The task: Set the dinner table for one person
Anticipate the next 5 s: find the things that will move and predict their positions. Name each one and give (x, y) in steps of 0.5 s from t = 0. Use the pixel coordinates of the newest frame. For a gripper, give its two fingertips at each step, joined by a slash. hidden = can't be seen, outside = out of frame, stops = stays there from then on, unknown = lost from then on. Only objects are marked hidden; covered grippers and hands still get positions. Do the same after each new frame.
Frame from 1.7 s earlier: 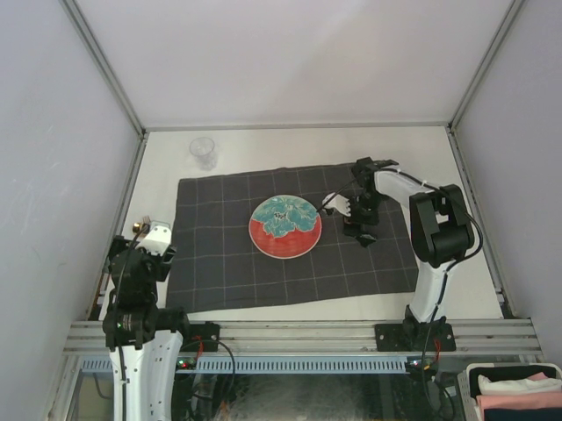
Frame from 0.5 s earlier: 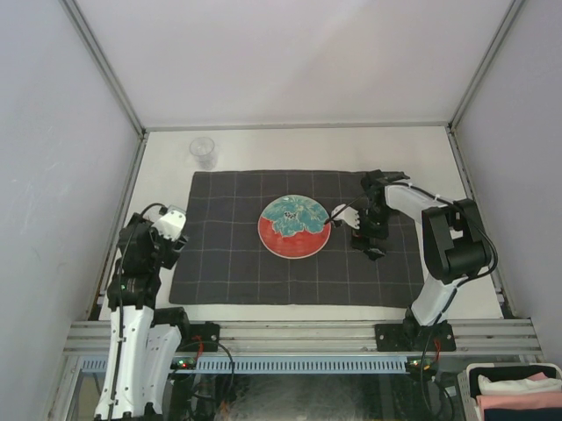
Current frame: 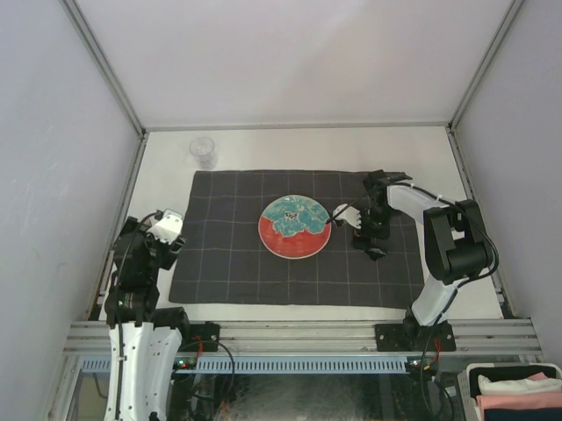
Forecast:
left gripper: (183, 240)/(131, 219) (182, 244)/(128, 224) (181, 246)/(126, 226) (181, 245)/(126, 226) (181, 245)/(126, 226) (181, 245)/(126, 227) (180, 246)/(125, 229) (180, 247)/(124, 230) (180, 248)/(124, 232) (179, 251)/(123, 234) (182, 256)/(129, 233)

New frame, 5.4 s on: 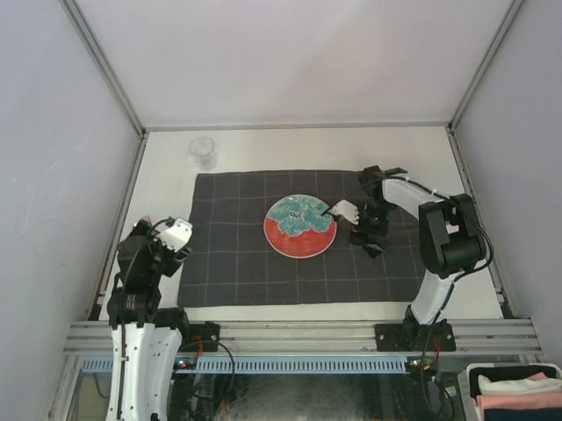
left gripper: (188, 250)/(142, 222) (189, 191)/(150, 160) (201, 222)/(197, 219) (211, 235)/(206, 231) (213, 233)/(208, 230) (215, 224)/(210, 221) (216, 219)/(211, 216) (218, 214)/(212, 211) (219, 210)/(214, 207) (220, 207)/(215, 205) (224, 198)/(219, 195)
right gripper: (352, 241)/(372, 256) (354, 185)/(376, 202) (377, 203)/(383, 203) (377, 217)/(381, 220) (376, 218)/(380, 220) (376, 218)/(380, 220) (376, 217)/(380, 220) (375, 217)/(380, 219) (375, 217)/(380, 219) (376, 217)/(380, 219) (369, 193)/(374, 195)

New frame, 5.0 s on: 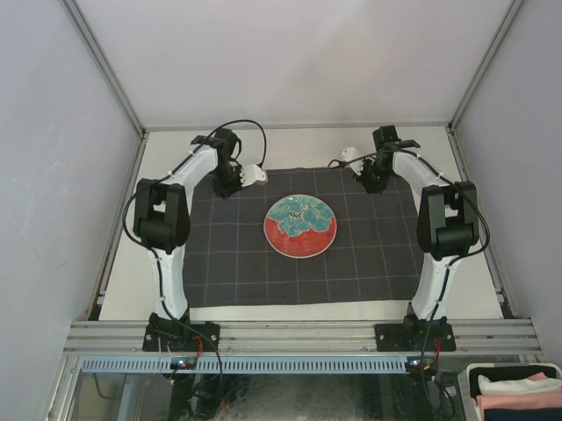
left gripper: (225, 197)/(220, 195) (228, 198)/(222, 195) (230, 199)/(225, 196) (231, 198)/(226, 196) (233, 197)/(227, 194) (233, 194)/(228, 192) (234, 194)/(229, 191) stops

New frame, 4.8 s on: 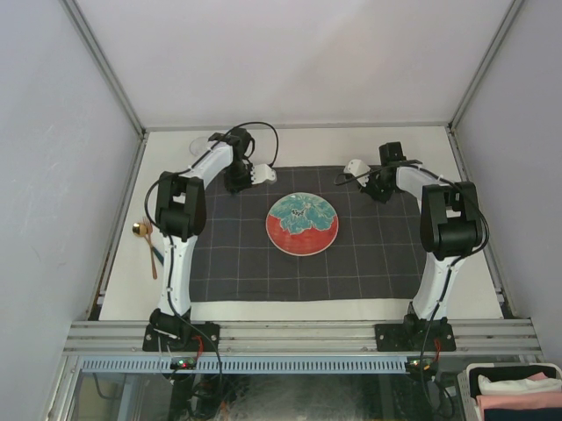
left gripper: (234, 193)/(229, 190) (244, 191)/(232, 186) (235, 172)/(211, 169) (208, 194)/(165, 180) (188, 218)/(133, 195) (196, 191)/(147, 179) (204, 163)/(162, 161) (212, 173)/(173, 170) (219, 186)/(184, 182) (232, 189)/(200, 180) (233, 190)/(202, 181)
right gripper: (375, 199)/(379, 201) (363, 183)/(379, 197) (372, 168)/(390, 189) (387, 190)/(400, 215) (392, 213)/(404, 233) (382, 189)/(399, 199) (370, 168)/(393, 167) (358, 172)/(380, 170) (347, 178)/(368, 173) (358, 176)/(378, 172) (356, 186)/(379, 181)

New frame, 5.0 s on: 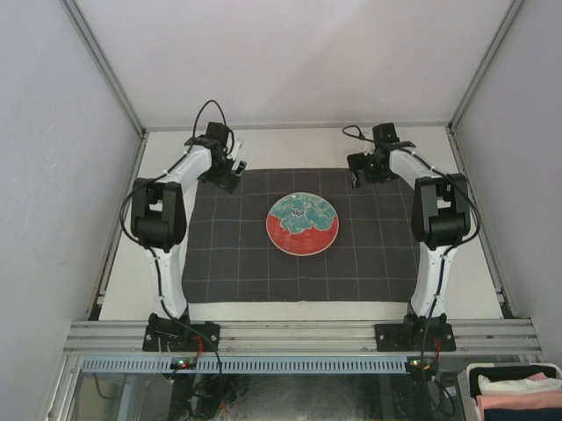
left gripper: (233, 190)/(202, 181) (234, 189)/(205, 180) (226, 187)/(194, 181) (220, 186)/(188, 181) (221, 185)/(191, 179) (222, 186)/(194, 176) (226, 187)/(200, 171) (230, 188)/(206, 168) stops

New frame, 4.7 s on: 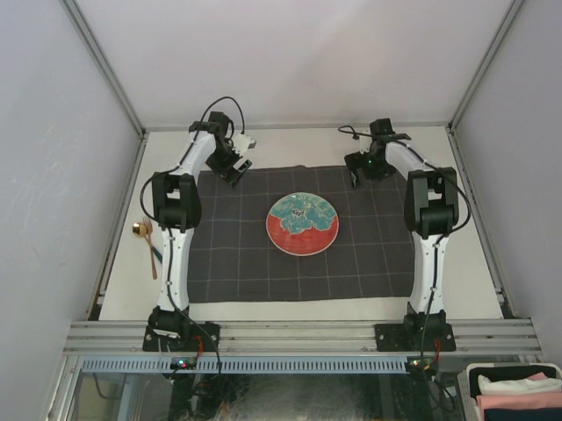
left gripper: (232, 184)/(209, 165) (232, 184)/(209, 165) (232, 184)/(209, 165) (232, 185)/(210, 165) (233, 178)/(211, 158) (225, 160)/(199, 142) (213, 139)/(182, 124) (196, 135)/(161, 123) (189, 157)/(156, 141) (199, 163)/(173, 149) (213, 161)/(193, 151)
right gripper: (355, 187)/(378, 179) (358, 185)/(382, 177) (361, 184)/(385, 176) (361, 185)/(385, 177) (361, 186)/(385, 178) (364, 168)/(387, 162) (368, 145)/(391, 140) (353, 136)/(374, 128) (320, 151)/(336, 138) (334, 151)/(351, 139) (363, 146)/(383, 134)

